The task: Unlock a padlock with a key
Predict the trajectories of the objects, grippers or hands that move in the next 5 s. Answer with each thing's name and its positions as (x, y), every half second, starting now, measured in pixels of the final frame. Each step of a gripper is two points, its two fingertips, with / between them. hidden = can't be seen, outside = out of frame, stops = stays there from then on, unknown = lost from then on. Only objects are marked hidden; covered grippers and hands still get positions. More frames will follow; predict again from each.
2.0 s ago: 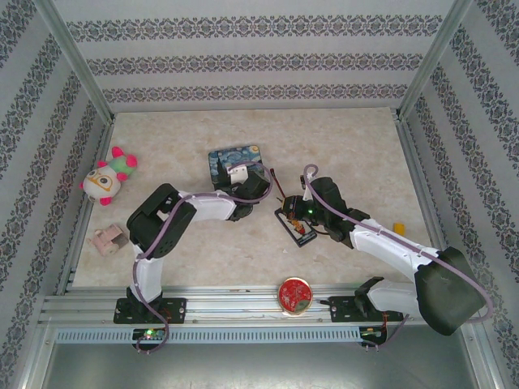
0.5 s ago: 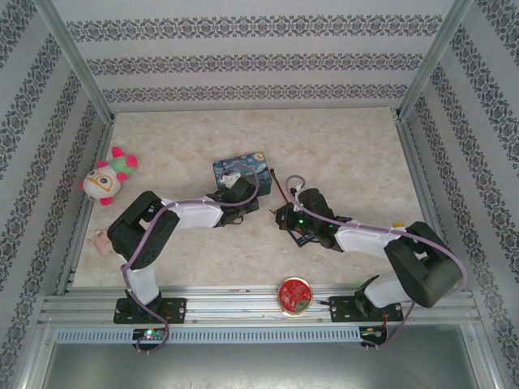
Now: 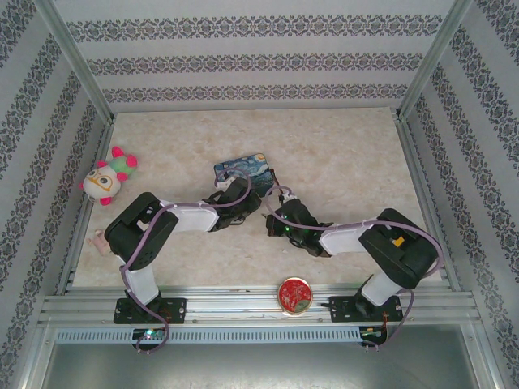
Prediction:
small metal key: (264, 216) (263, 211) (262, 210) (262, 210) (262, 209) (263, 208) stops
robot's right gripper: (266, 218)/(267, 218) (263, 211)/(263, 211) (263, 212)/(263, 212) (262, 212)/(263, 212) (262, 210)/(262, 210) (264, 209)/(264, 209) (263, 209)/(263, 209) (262, 208)/(262, 208) (259, 205)/(260, 205) (261, 203)/(261, 203) (263, 208)/(263, 208)

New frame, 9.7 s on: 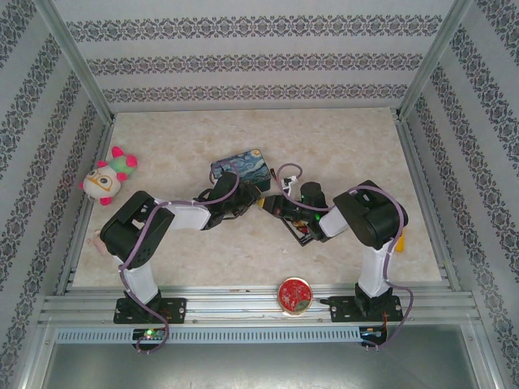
blue Starry Night tin box: (241, 174) (238, 172) (236, 170) (235, 167) (235, 166) (236, 164) (237, 165) (238, 168) (239, 171) (239, 175) (239, 177)
small metal key: (259, 202) (259, 199) (258, 196) (257, 193) (256, 190) (256, 189) hidden hidden hidden hidden hidden
robot's left gripper: (256, 198)/(260, 193) (252, 194)/(257, 189) (250, 200)/(259, 189) (248, 192)/(255, 182) (249, 189)/(252, 183) (251, 183)/(251, 183) (250, 183)/(250, 183) (250, 194)/(251, 193) (251, 195)/(251, 194) (248, 201)/(248, 200) (248, 202)/(249, 202)
robot's right gripper: (258, 201)/(258, 201) (255, 196)/(255, 196) (257, 191)/(257, 191) (256, 188)/(256, 189) (254, 189)/(254, 189) (254, 189)/(254, 189) (252, 187)/(253, 187) (257, 183)/(261, 185) (254, 209)/(259, 207) (252, 211)/(258, 206) (248, 217)/(253, 211)

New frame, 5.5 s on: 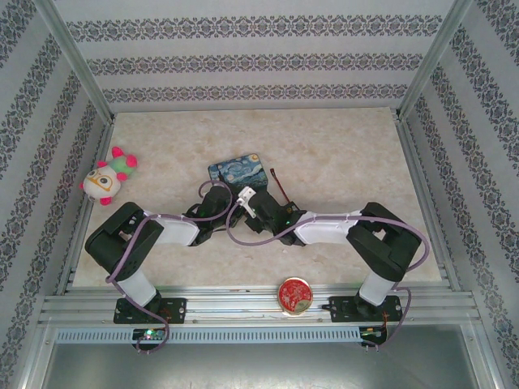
blue Starry Night tin box: (238, 177) (234, 174) (229, 171) (230, 173) (230, 173) (230, 173) (230, 173) (230, 173) stops
small metal key: hidden hidden (249, 202) (248, 202) (244, 208) (242, 209) (241, 209) (241, 207) (240, 205) (242, 199) (245, 195)
robot's left gripper: (249, 202)/(249, 202) (244, 200)/(246, 197) (243, 208)/(251, 194) (216, 183)/(235, 168) (193, 175)/(219, 165) (193, 167)/(220, 161) (194, 166)/(220, 161) (192, 170)/(218, 163) (190, 174)/(216, 166) stops
robot's right gripper: (247, 209)/(250, 206) (245, 203)/(245, 203) (249, 199)/(249, 199) (248, 200)/(248, 200) (243, 203)/(249, 203) (239, 196)/(249, 195) (237, 197)/(247, 197) (238, 196)/(246, 196) (239, 196)/(240, 196) (243, 188)/(244, 188) (247, 179)/(248, 180)

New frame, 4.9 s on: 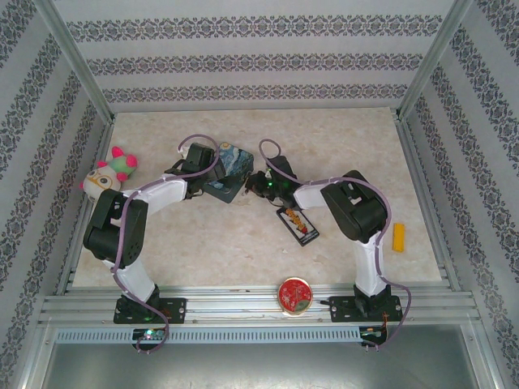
small black padlock: (247, 186) (251, 192) (253, 205) (257, 213) stops
small metal key: (244, 194) (249, 199) (252, 214) (256, 223) stops
robot's left gripper: (191, 175)/(216, 166) (190, 176)/(215, 167) (183, 174)/(209, 163) (182, 184)/(206, 171) (190, 196)/(210, 183) (202, 197)/(220, 184) (209, 195)/(225, 183) (205, 188)/(218, 179) (197, 184)/(211, 174) (158, 168)/(181, 154) (132, 196)/(159, 184)
robot's right gripper: (245, 181)/(246, 182) (250, 182)/(251, 183) (251, 214)/(252, 214) (250, 210)/(261, 210) (251, 153)/(262, 154) (237, 146)/(248, 146) (235, 150)/(245, 150) (244, 170)/(252, 170) (238, 180)/(249, 182) (258, 164)/(284, 165) (298, 177)/(328, 178)

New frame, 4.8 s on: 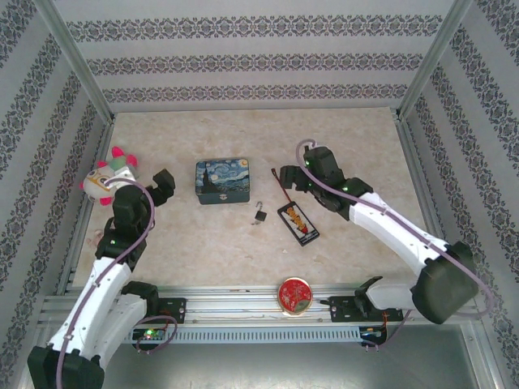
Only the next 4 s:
robot's left gripper: (136, 184)/(162, 171) (133, 199)/(163, 191) (135, 191)/(164, 186) (142, 189)/(170, 185) (160, 180)/(185, 182) stops
robot's right gripper: (284, 170)/(313, 171) (316, 178)/(348, 180) (339, 182)/(370, 189) (352, 187)/(383, 194) (359, 185)/(389, 192) (351, 184)/(380, 190) (349, 177)/(377, 183) (333, 172)/(360, 171) (331, 173)/(358, 171)

